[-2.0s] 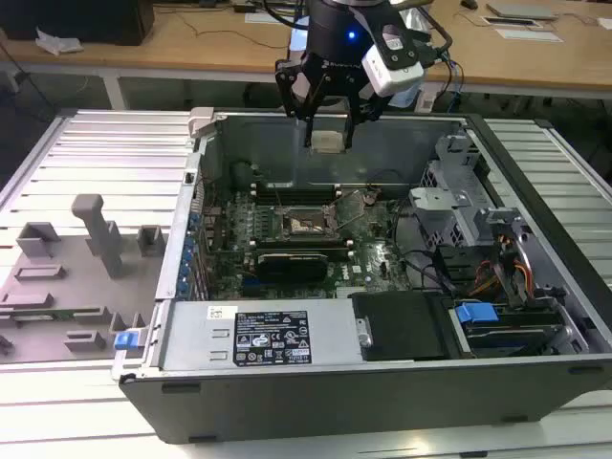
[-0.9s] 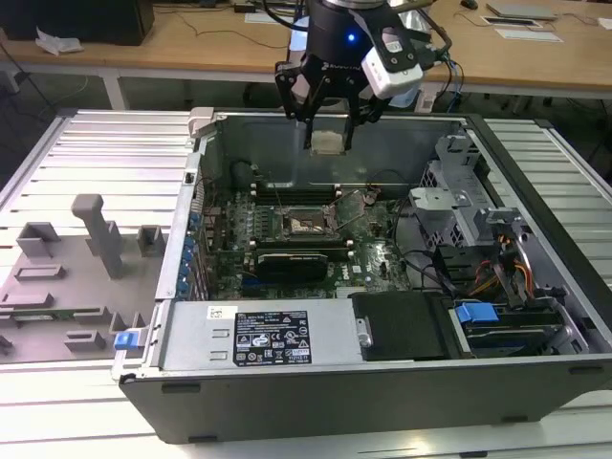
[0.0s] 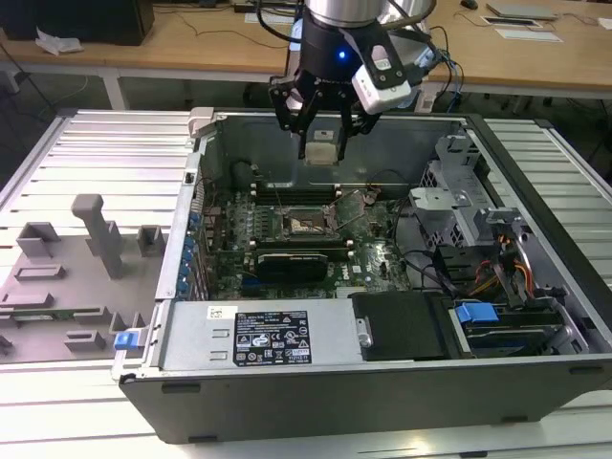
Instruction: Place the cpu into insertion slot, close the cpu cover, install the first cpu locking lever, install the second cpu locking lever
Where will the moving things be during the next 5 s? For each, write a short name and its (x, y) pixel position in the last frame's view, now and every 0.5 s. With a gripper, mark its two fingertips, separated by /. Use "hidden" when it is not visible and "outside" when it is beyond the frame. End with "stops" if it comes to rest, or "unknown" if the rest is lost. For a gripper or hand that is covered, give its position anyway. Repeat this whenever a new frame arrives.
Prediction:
square silver CPU: (321, 154) (321, 159) (320, 164) (320, 167) (320, 170) (321, 173) (321, 175) (322, 176) (322, 178) (322, 180) (322, 183)
gripper: (336, 157)/(304, 156) (335, 165)/(303, 162) (336, 169)/(304, 164) (336, 172)/(306, 165) (337, 177)/(308, 167) (337, 179)/(309, 167) (337, 182)/(312, 168) (337, 185)/(314, 169) (336, 187)/(316, 170) (335, 191)/(319, 172) (334, 194)/(321, 175)

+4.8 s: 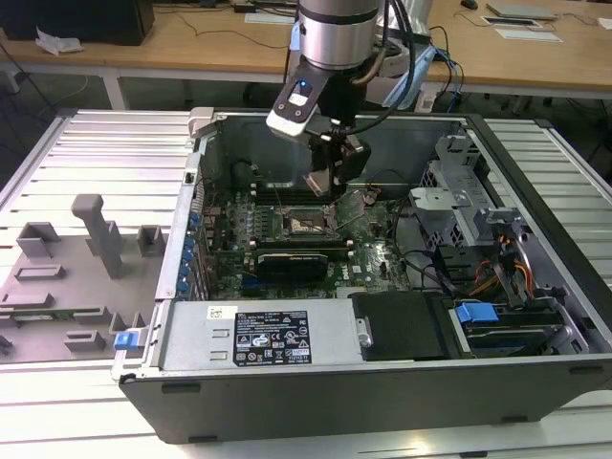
square silver CPU: (322, 182) (322, 185) (322, 188) (322, 193) (320, 196) (319, 200) (317, 203) (316, 206) (313, 208) stops
gripper: (335, 193)/(320, 174) (333, 196)/(323, 176) (332, 199)/(325, 178) (329, 206)/(325, 185) (328, 208)/(324, 187) (325, 213)/(321, 192) (323, 216)/(320, 196) (322, 217)/(318, 197) (319, 220)/(316, 200) stops

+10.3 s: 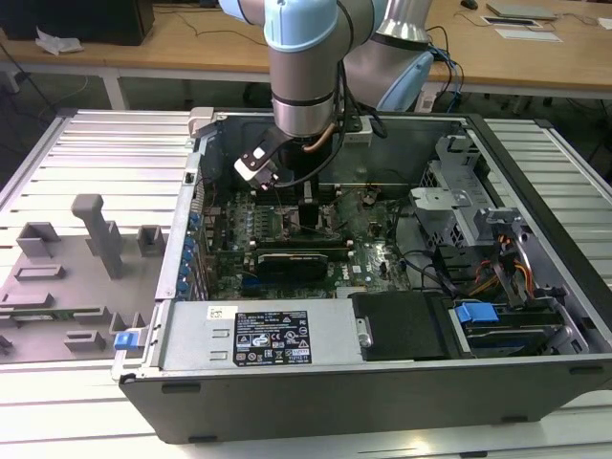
gripper: (308, 232)/(306, 210) (309, 229)/(307, 207) (308, 225)/(307, 214) (308, 219)/(308, 219) (308, 218)/(308, 218) (307, 219)/(307, 219) (308, 218)/(308, 218) (308, 210)/(308, 210) (309, 201)/(309, 200) (310, 191)/(310, 190) (310, 189)/(310, 189)

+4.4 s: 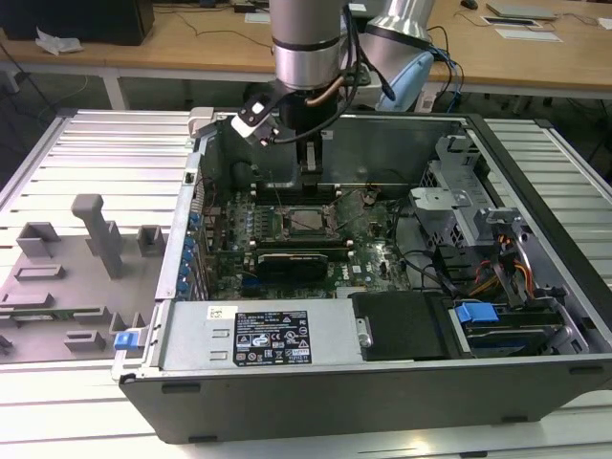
gripper: (310, 192)/(310, 192) (310, 190)/(310, 189) (305, 190)/(305, 190) (307, 190)/(307, 190) (314, 190)/(314, 189) (314, 189)/(314, 189) (314, 189)/(314, 189) (314, 189)/(314, 188) (317, 189)/(317, 188) (325, 189)/(325, 188) (338, 189)/(338, 188)

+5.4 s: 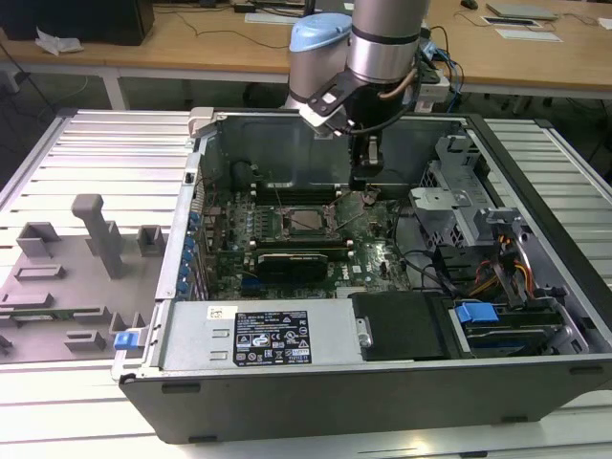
gripper: (353, 189)/(353, 188) (367, 189)/(367, 188) (370, 189)/(370, 188) (371, 191)/(371, 191) (373, 193)/(373, 193) (373, 199)/(373, 199) (372, 204)/(371, 203) (371, 204)/(371, 204) (365, 204)/(364, 204) (358, 204)/(358, 204) (357, 204)/(357, 204)

